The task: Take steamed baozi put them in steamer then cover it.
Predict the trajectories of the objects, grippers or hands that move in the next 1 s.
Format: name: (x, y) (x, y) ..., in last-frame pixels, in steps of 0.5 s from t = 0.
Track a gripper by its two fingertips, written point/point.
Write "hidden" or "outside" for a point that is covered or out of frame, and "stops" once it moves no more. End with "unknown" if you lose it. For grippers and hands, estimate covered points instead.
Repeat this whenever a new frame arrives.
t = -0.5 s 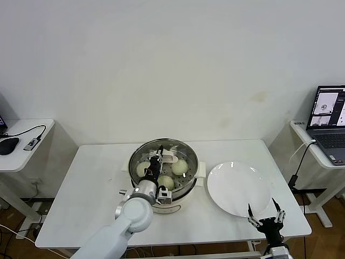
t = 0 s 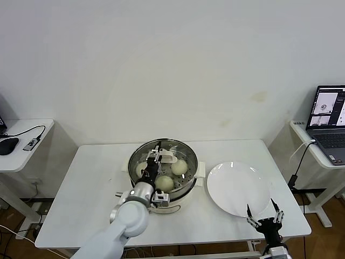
robot's left gripper: (162, 142)/(164, 150) (151, 149)/(161, 166) (108, 180)/(132, 189)
robot's right gripper: (271, 200)/(248, 205) (268, 199)/(246, 204) (259, 201)/(238, 207)

